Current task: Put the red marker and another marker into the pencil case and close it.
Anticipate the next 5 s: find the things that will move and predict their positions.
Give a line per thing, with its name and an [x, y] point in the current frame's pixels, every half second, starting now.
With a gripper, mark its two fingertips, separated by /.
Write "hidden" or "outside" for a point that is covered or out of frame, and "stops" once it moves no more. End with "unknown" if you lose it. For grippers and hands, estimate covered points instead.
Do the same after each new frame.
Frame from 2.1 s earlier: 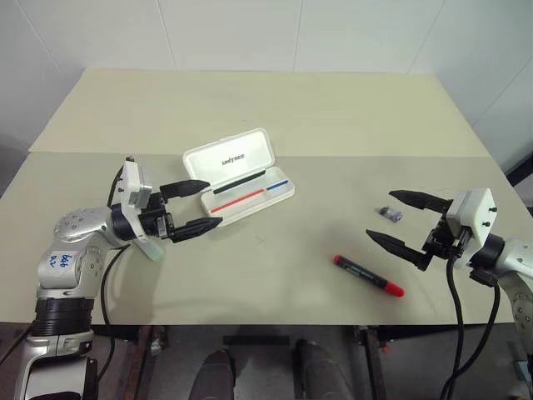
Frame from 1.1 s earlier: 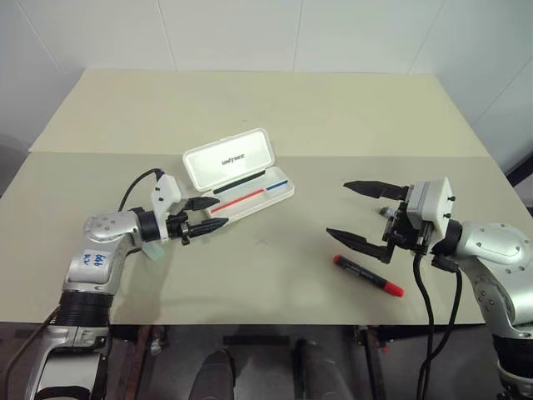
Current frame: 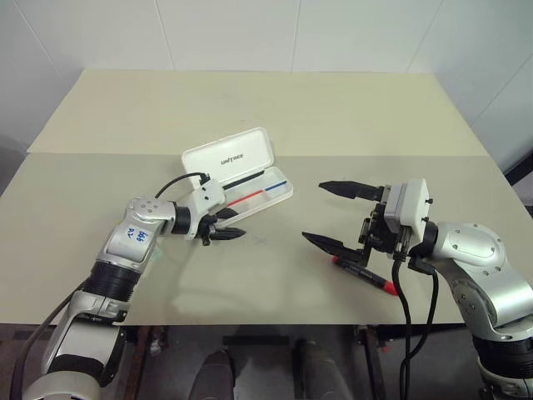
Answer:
white pencil case: [238, 177] [252, 187] [267, 199] [269, 209] [271, 216] [270, 211] stops
red and black marker: [368, 276] [368, 276] [368, 276] [368, 276] [368, 276] [368, 276] [368, 276] [366, 275] [364, 278] [367, 252] [345, 187]
left gripper: [238, 213]/[247, 233] [244, 224]/[249, 235] [250, 235]/[253, 244] [252, 241]/[253, 258] [250, 242]/[248, 269] [229, 221]/[230, 262] [217, 209]/[217, 254] [201, 202]/[197, 249] [199, 201]/[195, 248] [200, 199]/[197, 246] [199, 200]/[201, 244]
right gripper: [318, 185]/[301, 233] [331, 187]/[315, 235] [346, 193]/[330, 239] [350, 196]/[334, 241] [354, 200]/[339, 245] [362, 214]/[349, 254] [382, 238]/[368, 273] [376, 253]/[365, 284] [358, 270]/[354, 280] [360, 244]/[356, 254] [340, 179]/[336, 192]

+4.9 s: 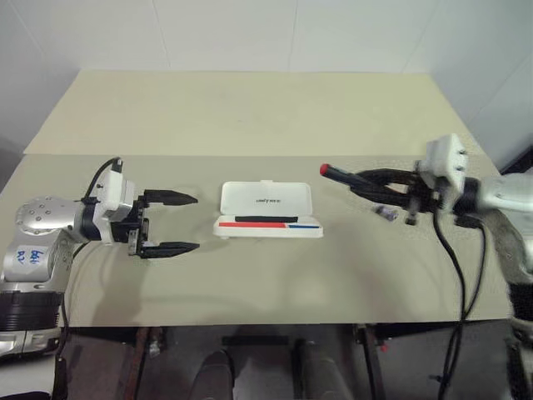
white pencil case: [267, 210] [263, 210] [261, 213] [259, 216] [258, 218] [258, 219] [259, 221] [260, 221] [261, 222] [264, 222] [267, 222]
red and black marker: [360, 182] [286, 204] [274, 215] [262, 227] [253, 233] [255, 231] [256, 228] [257, 228] [258, 229] [262, 229] [265, 229]
pale marker with green cap: [137, 240] [132, 242] [130, 243] [128, 244] [127, 245] [127, 245] [127, 245] [128, 245] [129, 244] [132, 242] [135, 240]
small purple eraser: [386, 212] hidden hidden hidden [376, 208] [376, 208] [376, 208] hidden hidden hidden hidden
left gripper: [198, 201]/[200, 245] [204, 198]/[207, 242] [208, 200]/[213, 243] [211, 202]/[218, 244] [213, 202]/[221, 244] [213, 202]/[221, 244] [208, 201]/[219, 242] [198, 199]/[214, 238] [188, 196]/[210, 233] [157, 205]/[187, 226] [145, 228]/[170, 237]
right gripper: [354, 174]/[350, 188] [282, 197]/[280, 208] [270, 208]/[268, 220] [259, 219]/[257, 231] [250, 226]/[249, 239] [250, 220]/[249, 237] [258, 206]/[256, 237] [278, 193]/[273, 232] [297, 180]/[289, 227] [330, 178]/[323, 223] [340, 180]/[336, 225]

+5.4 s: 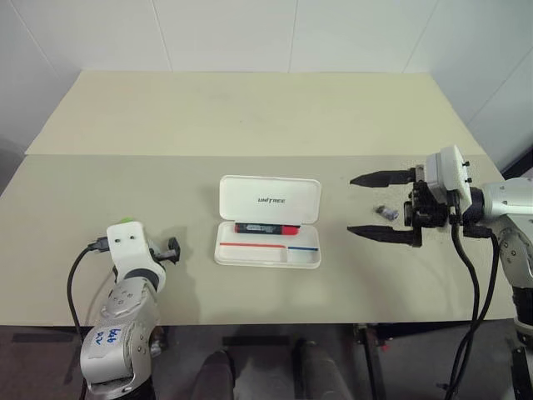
pale marker with green cap: [138, 238] [148, 214] [160, 184] [172, 154] [232, 179] [254, 230] [252, 250] [251, 249] [253, 250] stops
left gripper: [136, 247]/[157, 246] [144, 225]/[162, 224] [154, 198]/[170, 198] [163, 171]/[178, 171] [212, 188]/[224, 200] [233, 227]/[239, 242] [232, 244]/[235, 260] [232, 242]/[235, 258] [235, 243]/[237, 258] [238, 243]/[238, 260] [243, 237]/[241, 258]
right gripper: [349, 182]/[346, 227] [345, 189]/[343, 236] [346, 189]/[342, 235] [346, 189]/[341, 234] [375, 184]/[361, 228] [385, 186]/[368, 229] [387, 187]/[368, 230] [376, 202]/[360, 246] [374, 202]/[358, 244] [374, 200]/[357, 243] [374, 197]/[356, 241]

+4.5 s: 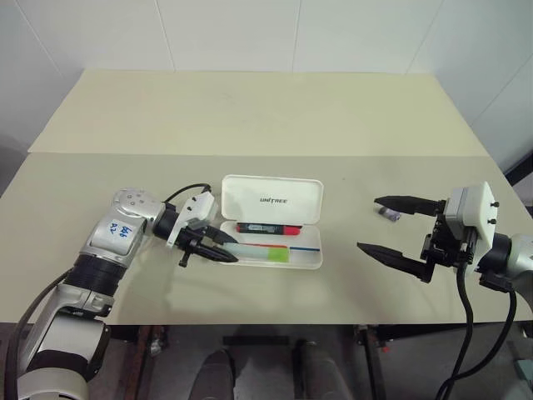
white pencil case: [272, 222] [272, 222] [272, 222] [272, 222] [272, 222] [270, 222] [266, 222] [258, 222] [258, 222] [266, 222] [266, 222]
red and black marker: [269, 229] [269, 231] [268, 232] [268, 233] [268, 235] [267, 235] [263, 235] [257, 235] [257, 235] [263, 234] [263, 234]
small purple eraser: [390, 214] [390, 214] [390, 214] [390, 214] [390, 214] [388, 213] [385, 210] [376, 207] [355, 205] [312, 233] [302, 248]
left gripper: [238, 243]/[238, 260] [243, 237]/[241, 258] [248, 232]/[244, 257] [251, 226]/[247, 253] [255, 220]/[251, 249] [259, 200]/[253, 233] [255, 178]/[249, 223] [249, 168]/[243, 216] [242, 169]/[239, 215] [233, 196]/[231, 240] [235, 202]/[232, 246]
right gripper: [374, 200]/[357, 243] [374, 197]/[356, 241] [373, 194]/[355, 238] [372, 192]/[354, 236] [371, 192]/[353, 233] [384, 189]/[367, 220] [387, 196]/[373, 221] [377, 202]/[366, 217] [356, 202]/[349, 210] [313, 227]/[307, 240] [302, 241]/[298, 254]

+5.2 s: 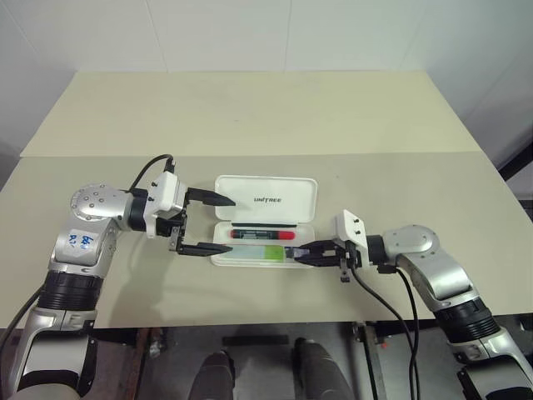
white pencil case: [266, 222] [266, 222] [266, 222] [266, 222] [268, 222] [271, 222] [272, 222] [272, 227] [272, 238] [271, 244] [271, 244]
left gripper: [236, 204]/[233, 248] [235, 202]/[233, 246] [235, 201]/[234, 244] [225, 202]/[227, 231] [220, 194]/[221, 204] [208, 175]/[209, 179] [210, 167]/[211, 171] [232, 180]/[233, 184] [241, 200]/[241, 204] [248, 232]/[248, 237] [252, 242]/[252, 246]
right gripper: [298, 247]/[294, 259] [298, 235]/[295, 258] [297, 213]/[295, 254] [348, 198]/[336, 239] [368, 194]/[353, 232] [370, 192]/[354, 229] [364, 189]/[349, 230] [352, 190]/[340, 234] [349, 193]/[336, 237] [343, 196]/[331, 240] [341, 194]/[327, 238]

